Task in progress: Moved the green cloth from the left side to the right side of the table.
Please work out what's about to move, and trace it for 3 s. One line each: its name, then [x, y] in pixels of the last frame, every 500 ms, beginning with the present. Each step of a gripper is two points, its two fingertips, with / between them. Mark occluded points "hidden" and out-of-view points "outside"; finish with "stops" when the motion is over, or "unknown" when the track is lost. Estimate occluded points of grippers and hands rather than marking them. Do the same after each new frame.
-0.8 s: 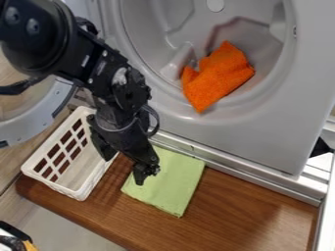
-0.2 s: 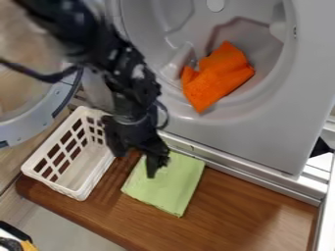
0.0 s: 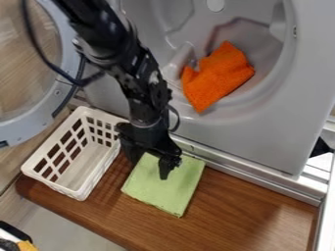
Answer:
green cloth: [164, 180] [164, 180] [164, 180] [165, 182] [200, 199] [238, 215] [245, 219]
black robot gripper: [133, 162]/[164, 178] [139, 164]/[170, 179] [139, 174]/[168, 190] [139, 184]/[168, 201] [174, 200]/[205, 221] [211, 216]/[244, 240] [218, 222]/[253, 244]

